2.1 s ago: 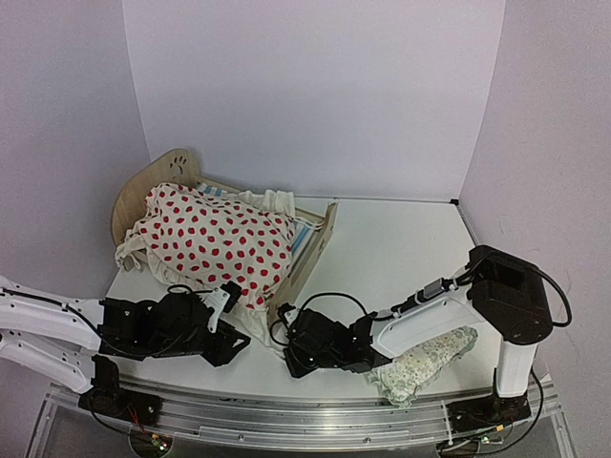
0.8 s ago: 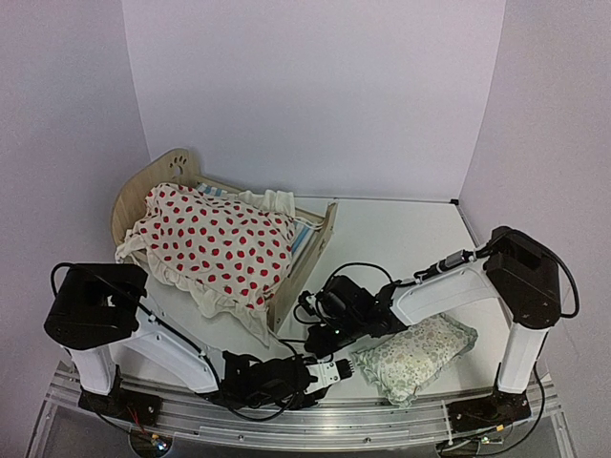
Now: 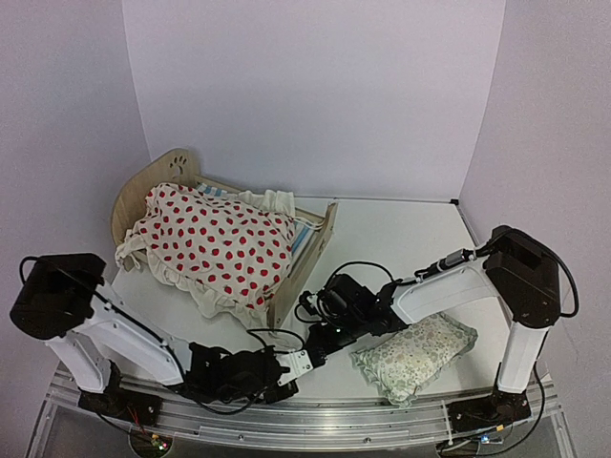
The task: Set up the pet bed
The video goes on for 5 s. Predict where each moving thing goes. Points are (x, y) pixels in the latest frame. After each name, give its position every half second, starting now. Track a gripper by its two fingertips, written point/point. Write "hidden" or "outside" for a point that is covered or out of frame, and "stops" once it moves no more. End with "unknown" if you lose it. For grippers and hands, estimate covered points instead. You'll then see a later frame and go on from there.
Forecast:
robot's left gripper: (303, 366)/(303, 366) (285, 330)/(285, 330) (267, 333)/(267, 333) (259, 331)/(259, 331) (251, 328)/(251, 328) (247, 332)/(247, 332) (245, 331)/(245, 331) (245, 334)/(246, 335) (246, 313)/(272, 331) (235, 352)/(256, 370) (242, 351)/(259, 364)
robot's right gripper: (307, 349)/(307, 349) (305, 352)/(306, 352) (291, 345)/(298, 344) (273, 343)/(282, 340) (266, 347)/(277, 342) (255, 354)/(267, 346) (257, 349)/(258, 348) (274, 350)/(275, 349) (280, 346)/(281, 345) (287, 347)/(288, 347) (298, 348)/(299, 348)

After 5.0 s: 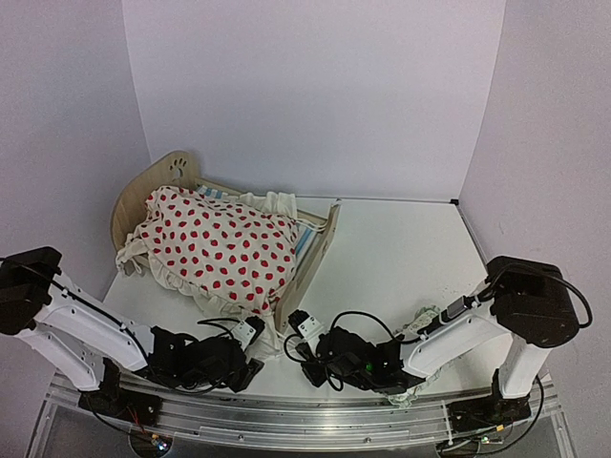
strawberry print blanket: (216, 253) (220, 253) (222, 253) (224, 254) (226, 254) (229, 255) stops
robot's left gripper: (244, 352)/(261, 365) (267, 351)/(269, 352) (288, 363)/(288, 363) (292, 350)/(292, 350) (300, 343)/(300, 343) (306, 343)/(306, 343) stops
robot's right gripper: (298, 348)/(299, 348) (303, 350)/(304, 349) (307, 350)/(308, 350) (312, 350)/(313, 349) (312, 356)/(313, 356) (315, 357)/(316, 356) (311, 366)/(318, 359) (337, 326)/(346, 321) (321, 331)/(328, 331) (313, 340)/(320, 339) (312, 343)/(318, 343)

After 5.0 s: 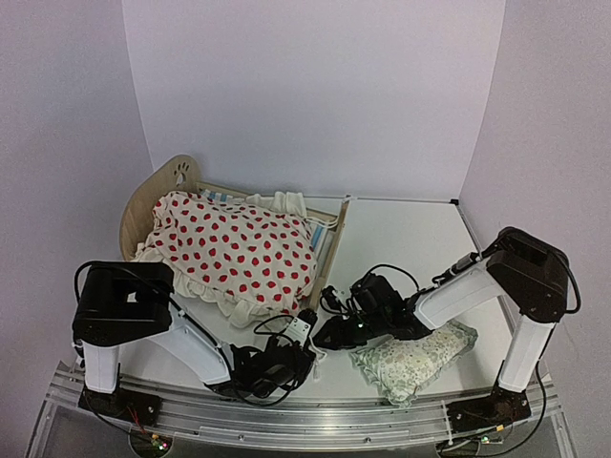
robot's left gripper: (307, 341)/(307, 341) (307, 339)/(307, 339) (307, 339)/(307, 339) (298, 336)/(311, 342) (284, 341)/(302, 347) (302, 361)/(325, 376) (301, 366)/(320, 380) (310, 364)/(310, 364) (305, 361)/(321, 372) (313, 358)/(334, 371) (321, 366)/(328, 371)
robot's right gripper: (312, 343)/(318, 343) (310, 345)/(314, 345) (310, 344)/(312, 344) (314, 345)/(314, 345) (314, 340)/(314, 340) (316, 337)/(316, 337) (316, 336)/(316, 336) (319, 337)/(320, 337) stops

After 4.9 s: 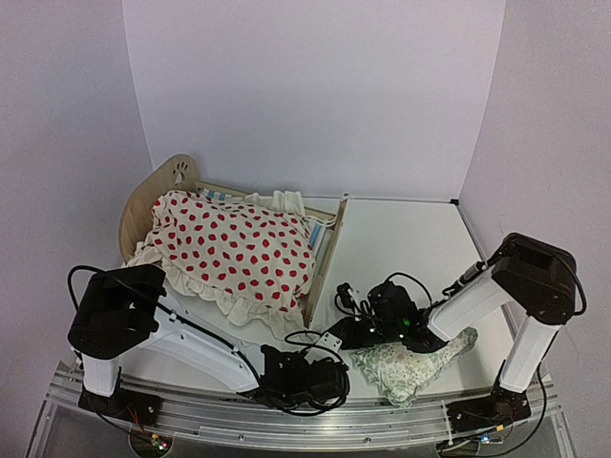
wooden pet bed: (234, 239) (234, 239) (234, 239) (234, 239) (234, 239) (234, 239) (240, 238) (261, 236) (262, 236) (253, 235) (247, 234)
strawberry print blanket: (230, 254) (230, 254) (230, 254) (230, 254) (230, 254) (230, 254) (235, 252) (253, 243) (254, 236) (243, 233) (237, 232)
robot's left gripper: (316, 365)/(331, 374) (316, 366)/(316, 366) (276, 355)/(276, 355) (252, 344)/(252, 344) (249, 338)/(278, 353) (287, 294)/(317, 314) (318, 287)/(336, 302) (322, 299)/(334, 311) (252, 305)/(265, 316) (216, 301)/(232, 310) (206, 300)/(222, 309)
robot's right gripper: (323, 336)/(323, 336) (326, 335)/(326, 335) (337, 300)/(337, 301) (345, 291)/(345, 291) (340, 260)/(362, 260) (335, 198)/(359, 205) (345, 209)/(348, 209) (365, 219)/(370, 220) (360, 249)/(377, 255) (360, 215)/(381, 219) (332, 238)/(343, 243)

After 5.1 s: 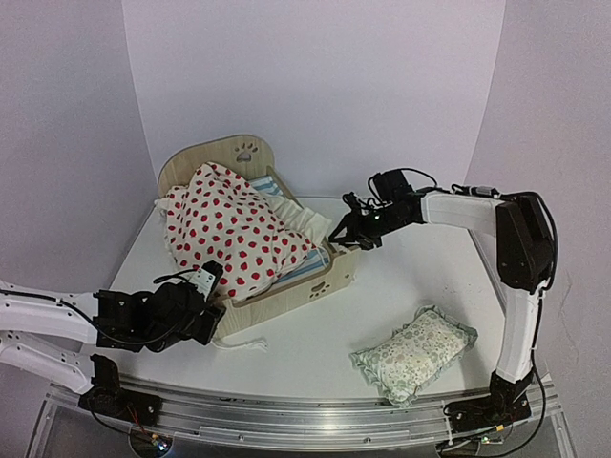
wooden pet bed: (246, 234) (246, 234) (256, 238) (254, 243) (253, 246) (261, 237) (249, 231) (257, 232) (275, 240) (290, 247) (279, 257)
strawberry print blanket: (237, 232) (237, 231) (246, 236) (243, 243) (242, 247) (249, 236) (235, 229) (244, 232) (261, 239) (275, 246) (269, 257)
robot's left gripper: (205, 299)/(222, 308) (210, 298)/(224, 308) (199, 303)/(216, 314) (180, 310)/(198, 326) (169, 315)/(188, 331) (172, 301)/(196, 313) (169, 296)/(193, 304) (179, 292)/(204, 297) (174, 296)/(212, 303) (169, 269)/(208, 269) (206, 271)/(248, 279)
robot's right gripper: (331, 240)/(341, 245) (335, 241)/(343, 244) (335, 262)/(343, 265) (320, 288)/(332, 288) (312, 301)/(331, 296) (307, 247)/(338, 240) (303, 238)/(328, 236) (314, 241)/(316, 241) (332, 249)/(336, 249) (354, 283)/(359, 283) (332, 274)/(366, 271)

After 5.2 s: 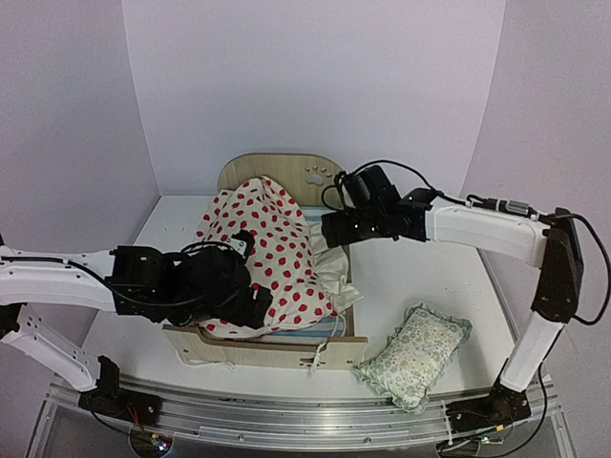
robot's left gripper: (227, 287)/(270, 301) (243, 310)/(281, 326) (238, 325)/(274, 342) (241, 328)/(277, 346) (232, 329)/(269, 345) (235, 328)/(271, 344) (239, 322)/(275, 338) (221, 318)/(257, 337) (203, 302)/(239, 331) (191, 292)/(225, 324) (177, 294)/(211, 327)
robot's right gripper: (324, 231)/(357, 224) (322, 212)/(344, 198) (323, 189)/(343, 170) (329, 173)/(343, 163) (335, 181)/(342, 176) (323, 190)/(334, 178) (331, 195)/(332, 192) (337, 202)/(339, 200) (365, 211)/(367, 208) (390, 224)/(395, 222) (377, 239)/(385, 236)

